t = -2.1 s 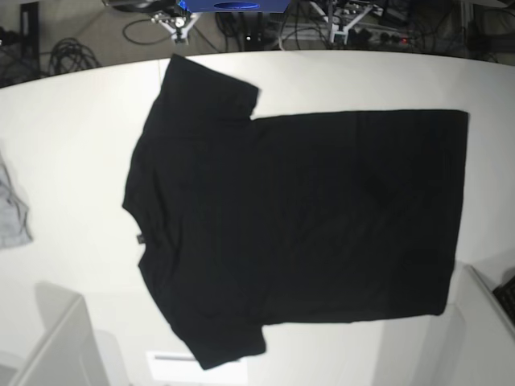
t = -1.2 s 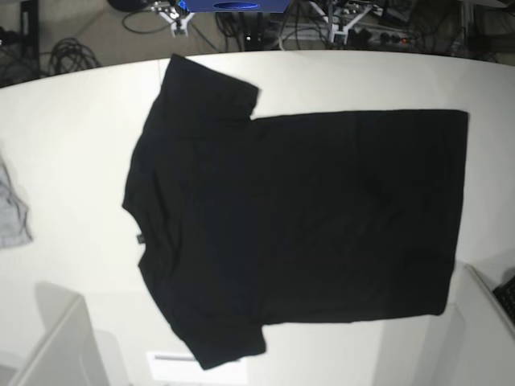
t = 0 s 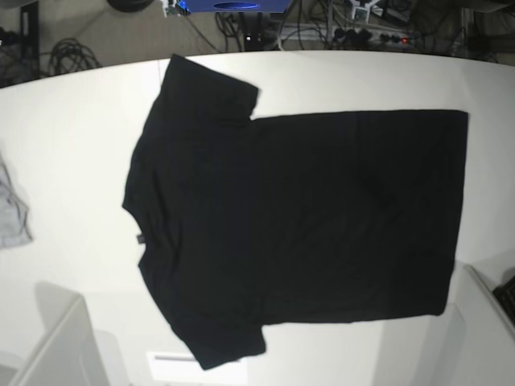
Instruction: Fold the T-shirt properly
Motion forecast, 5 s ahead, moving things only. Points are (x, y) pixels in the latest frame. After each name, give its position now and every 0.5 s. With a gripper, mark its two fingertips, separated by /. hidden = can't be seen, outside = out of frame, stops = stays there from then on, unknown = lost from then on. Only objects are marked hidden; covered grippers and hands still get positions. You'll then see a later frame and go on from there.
robot's left gripper: outside outside (422, 33)/(422, 33) (446, 74)/(445, 74) (467, 83)/(466, 83) (473, 78)/(445, 84) (489, 93)/(466, 101) (479, 107)/(459, 118) (475, 117)/(459, 131) (459, 129)/(447, 138) (450, 125)/(449, 126)
robot's right gripper: outside outside (101, 26)/(101, 26) (127, 93)/(127, 93) (136, 118)/(124, 112) (145, 115)/(136, 108) (164, 114)/(154, 107) (180, 107)/(173, 103) (178, 106)/(171, 102) (178, 106)/(171, 102) (172, 105)/(171, 105)

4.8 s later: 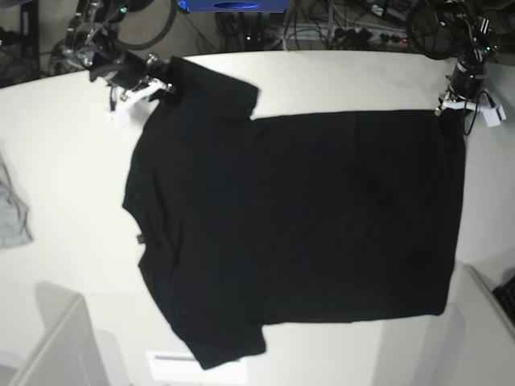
black T-shirt: (288, 214) (286, 199) (284, 183) (285, 183) (291, 203) (291, 214) (291, 217) (291, 221) stops
robot's left gripper: (449, 132)/(448, 132) (451, 113)/(451, 113) (452, 95)/(451, 96) (454, 109)/(453, 109) (457, 134)/(457, 134) (460, 147)/(460, 147) (461, 157)/(461, 157) (463, 169)/(463, 170) (468, 178)/(468, 178) (459, 184)/(458, 184) (476, 188)/(447, 200)
robot's right gripper: (173, 104)/(172, 104) (161, 98)/(160, 97) (139, 82)/(139, 82) (154, 118)/(153, 117) (155, 159)/(155, 159) (154, 180)/(153, 180) (159, 193)/(159, 193) (164, 210)/(164, 210) (173, 213)/(172, 212) (176, 215)/(176, 215) (169, 226)/(162, 220)

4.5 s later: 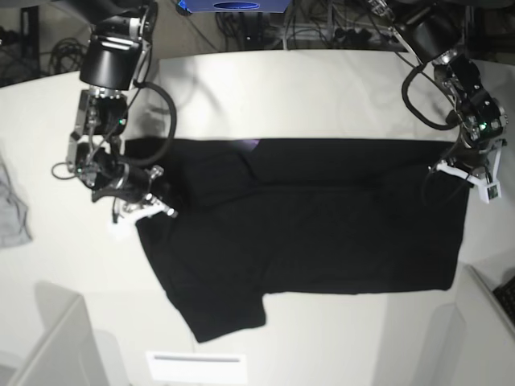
black T-shirt: (293, 224) (293, 224) (293, 224) (293, 224) (293, 224) (293, 224) (294, 217) (296, 202) (299, 186) (288, 164) (286, 158)
robot's left gripper: (459, 184)/(458, 184) (476, 188)/(447, 200) (506, 121)/(485, 138) (500, 112)/(479, 128) (496, 116)/(476, 134) (480, 144)/(460, 162) (466, 160)/(460, 166) (471, 160)/(470, 161) (472, 117)/(471, 118) (466, 107)/(465, 107) (464, 93)/(462, 94)
robot's right gripper: (176, 215)/(176, 215) (169, 226)/(162, 220) (129, 160)/(121, 149) (133, 149)/(127, 133) (138, 160)/(133, 145) (144, 148)/(143, 147) (144, 149)/(143, 148) (126, 167)/(126, 166) (128, 130)/(128, 128) (113, 93)/(112, 92) (112, 95)/(112, 94)

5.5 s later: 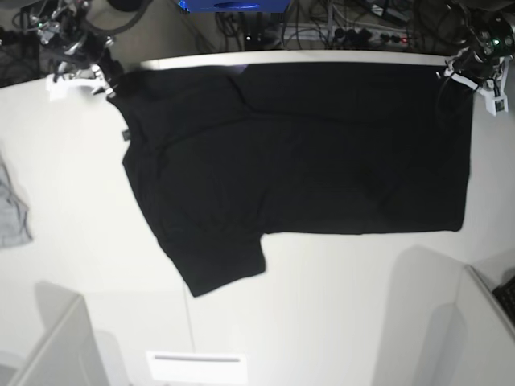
robot's left gripper: (471, 87)/(455, 91) outside/(503, 85) outside/(509, 129) (507, 127)/(507, 127) (507, 128)/(507, 128) (507, 128)/(507, 128) (513, 128)/(500, 134) (504, 181)/(479, 192) (482, 219)/(457, 228) (475, 220)/(450, 228) (471, 221)/(450, 229)
robot's right gripper: (117, 96)/(111, 83) (85, 120)/(81, 106) (146, 228)/(134, 217) (160, 282)/(137, 268) (176, 266)/(152, 257) (185, 260)/(169, 255) (176, 255)/(175, 255) stops

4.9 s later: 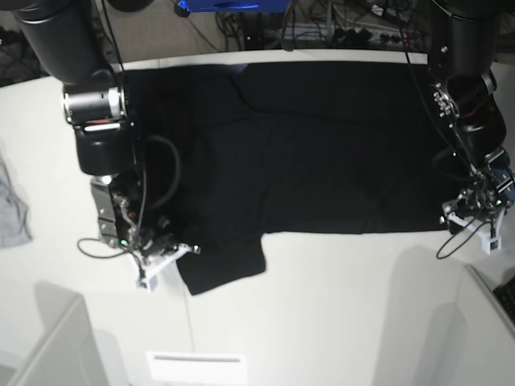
black T-shirt: (286, 157) (286, 157) (286, 157) (285, 158) (283, 155) (281, 147) (282, 137) (284, 126) (287, 120) (291, 115) (291, 112)
robot's left gripper: (473, 221)/(448, 229) (466, 223)/(455, 227) (453, 228)/(452, 229) (462, 220)/(461, 220) (463, 206)/(462, 206) (470, 193)/(469, 193) (468, 179)/(467, 179) (472, 171)/(471, 171) (470, 156)/(469, 155) (474, 142)/(473, 142) (470, 122)/(470, 122)
robot's right gripper: (177, 257)/(176, 256) (177, 257)/(176, 256) (175, 262)/(175, 261) (169, 271)/(168, 271) (163, 254)/(162, 254) (151, 234)/(150, 234) (146, 209)/(145, 209) (140, 193)/(139, 193) (135, 165)/(134, 165) (142, 137)/(141, 137) (141, 129)/(140, 129)

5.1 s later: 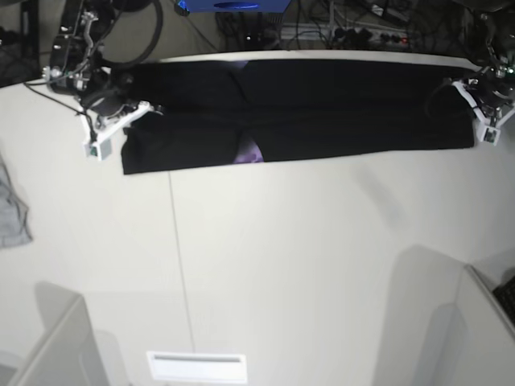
black T-shirt: (291, 111) (291, 111) (291, 111) (289, 117) (278, 148) (263, 166) (265, 165) (265, 165) (265, 165) (279, 163) (277, 162)
robot's left gripper: (466, 116)/(465, 116) (468, 114)/(461, 111) (505, 123)/(497, 122) (457, 115)/(457, 115) (434, 150)/(434, 150) (419, 166)/(419, 166) (457, 178)/(456, 178) (464, 167)/(431, 172) (439, 173)/(420, 175) (442, 168)/(439, 168) (435, 171)/(432, 170)
robot's right gripper: (140, 129)/(140, 129) (143, 127)/(136, 125) (131, 140)/(131, 140) (135, 128)/(135, 128) (119, 165)/(119, 165) (106, 189)/(106, 189) (109, 212)/(109, 212) (128, 184)/(128, 184) stops

